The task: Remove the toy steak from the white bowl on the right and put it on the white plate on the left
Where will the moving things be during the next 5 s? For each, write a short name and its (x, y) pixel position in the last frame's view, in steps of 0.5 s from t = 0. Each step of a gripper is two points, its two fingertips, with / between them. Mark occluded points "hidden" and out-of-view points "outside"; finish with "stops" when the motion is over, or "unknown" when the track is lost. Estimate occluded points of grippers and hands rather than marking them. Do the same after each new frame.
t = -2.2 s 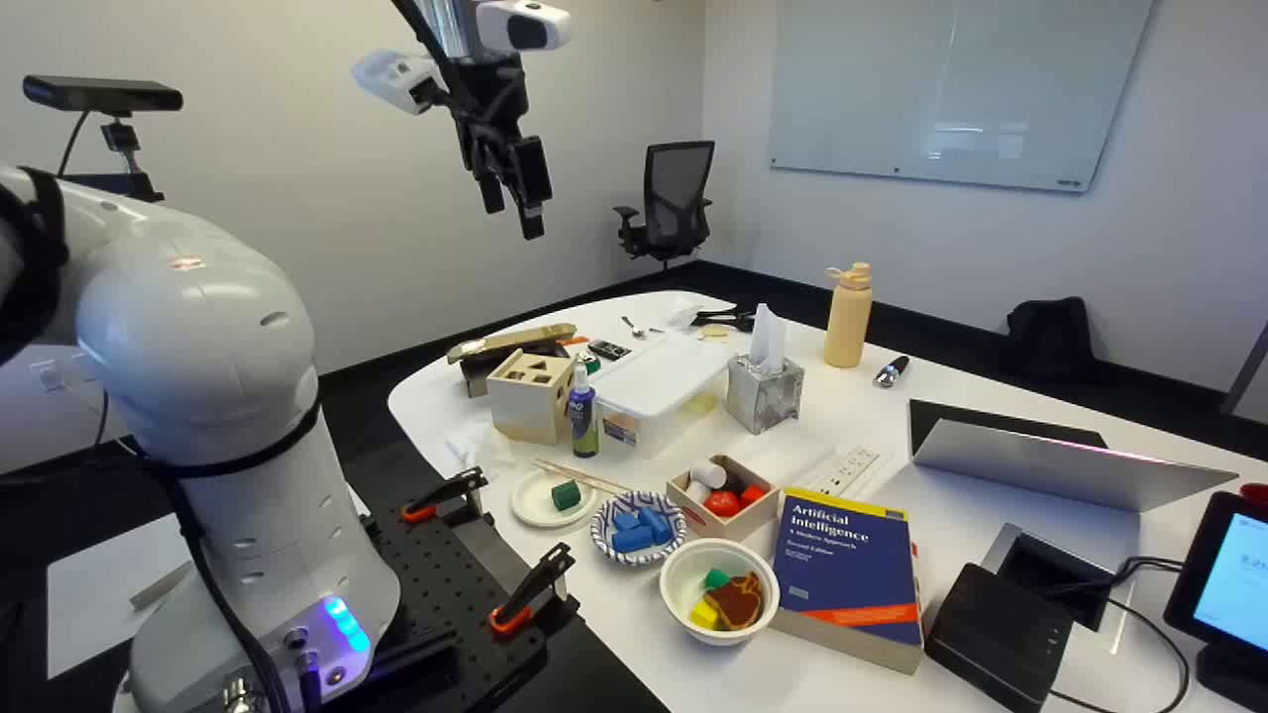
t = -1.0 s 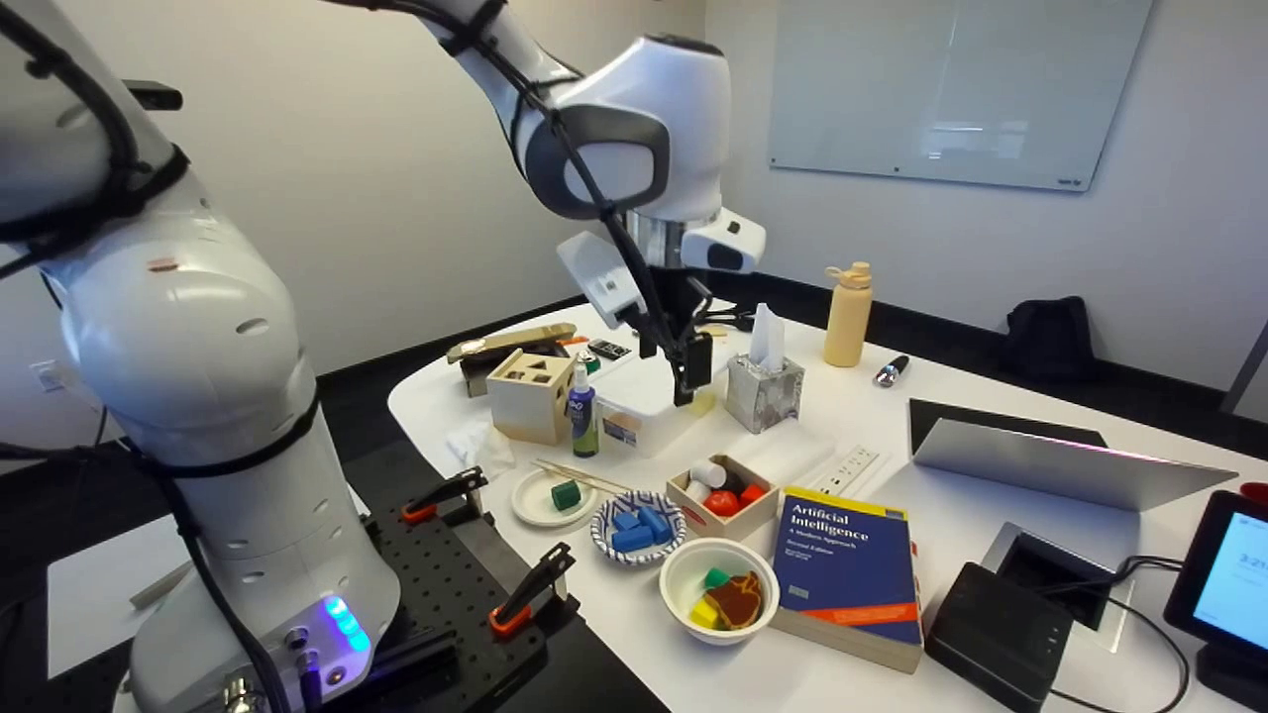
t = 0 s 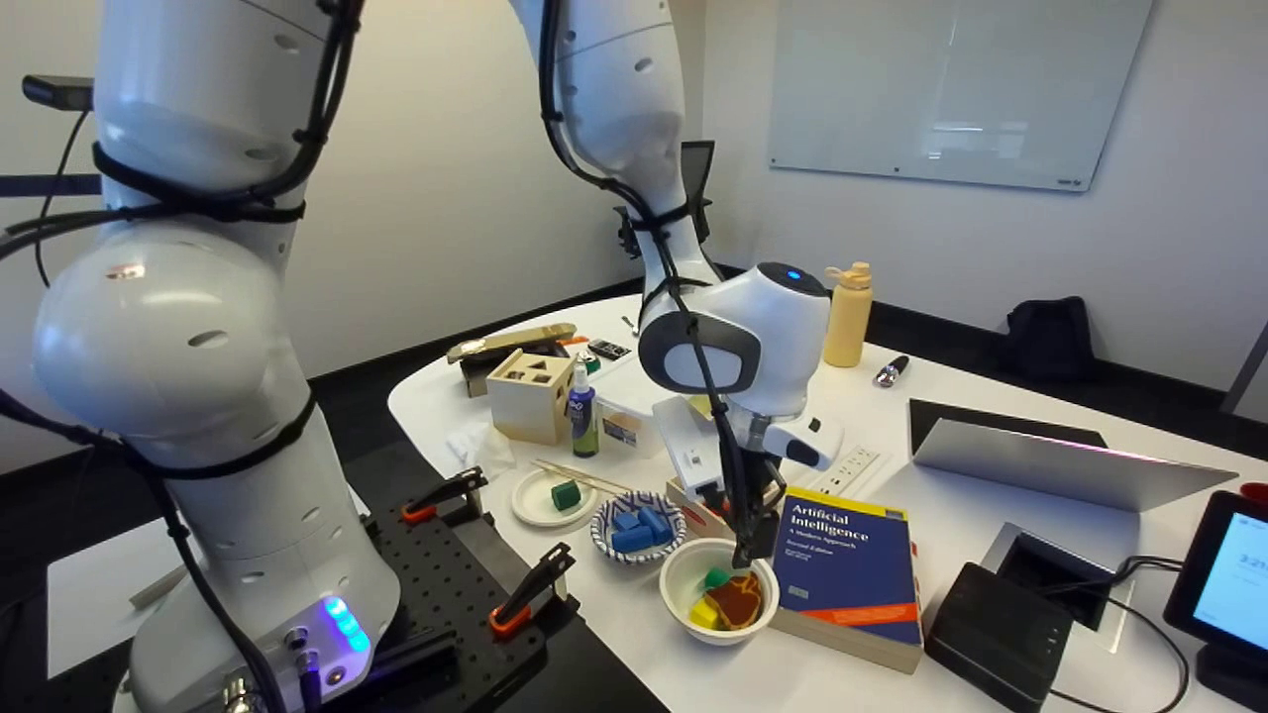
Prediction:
gripper: (742, 562)/(716, 509) (740, 599)/(717, 541) (742, 619)/(716, 560) (739, 624)/(710, 566) (738, 628)/(709, 570) (731, 615)/(702, 560) (735, 610)/(705, 555) (740, 604)/(710, 550) (731, 615)/(702, 559) (742, 623)/(712, 566) (741, 626)/(711, 569)

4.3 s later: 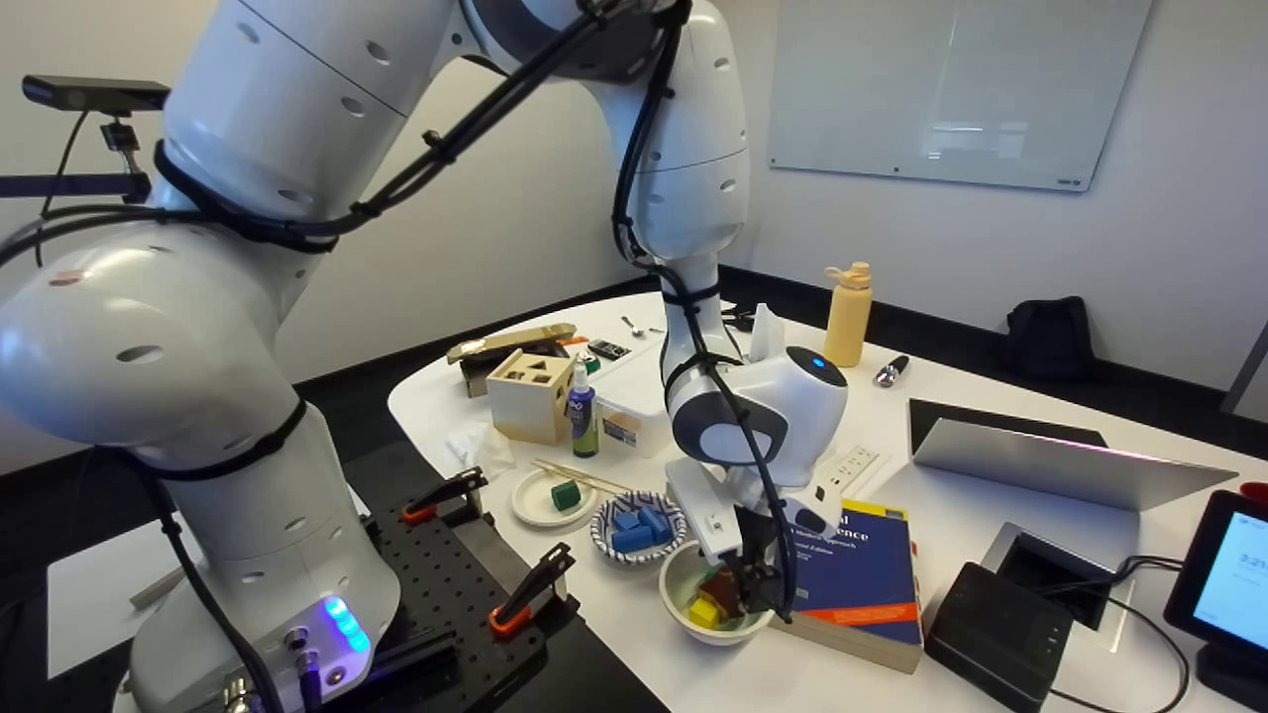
brown toy steak: (729, 592) (728, 594) (727, 595) (728, 597) (729, 598) (727, 598) (729, 593) (728, 570) (680, 537) (635, 508) (599, 492)
gripper: (736, 614)/(707, 559) (743, 628)/(712, 571) (739, 622)/(708, 566) (739, 628)/(708, 572) (745, 630)/(713, 574) (744, 626)/(715, 577) (749, 626)/(720, 577) (749, 597)/(719, 553) (695, 554)/(667, 515) (660, 526)/(633, 492) (624, 503)/(597, 473)

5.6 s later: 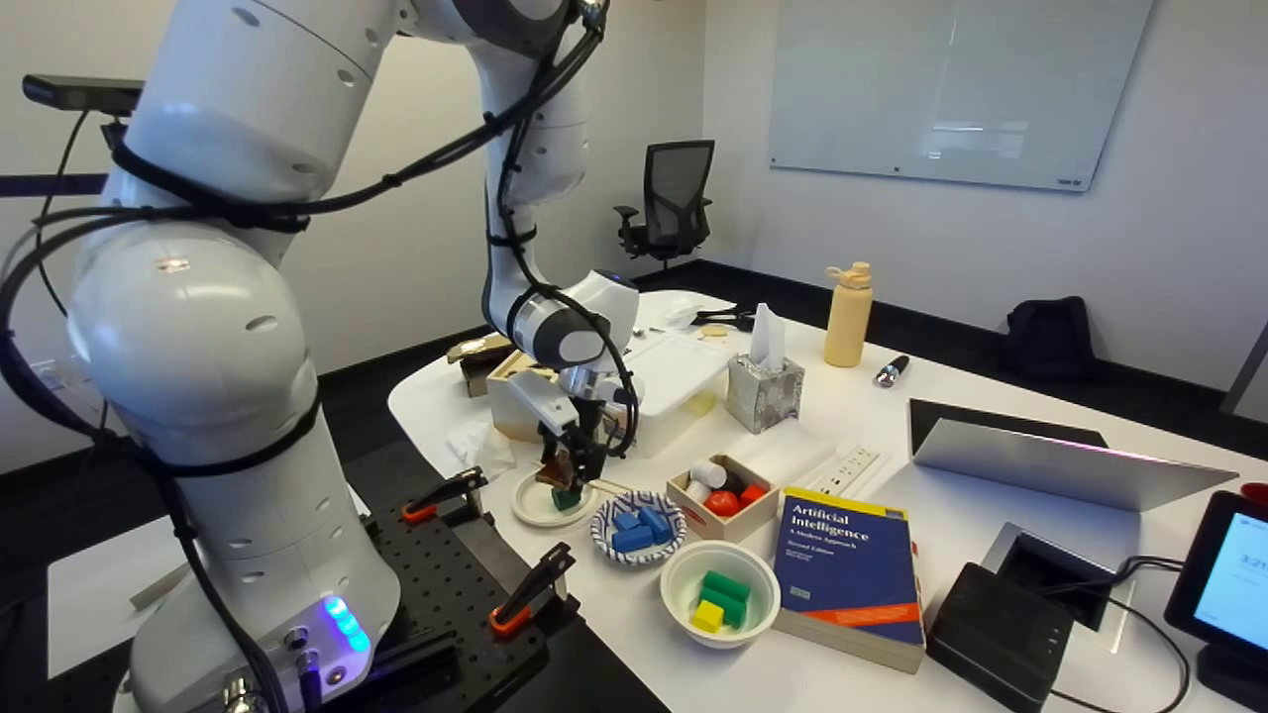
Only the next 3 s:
gripper: (576, 492)/(550, 465) (558, 488)/(532, 462) (557, 486)/(532, 462) (558, 488)/(531, 461) (558, 495)/(531, 468) (563, 488)/(536, 461) (571, 466)/(543, 439)

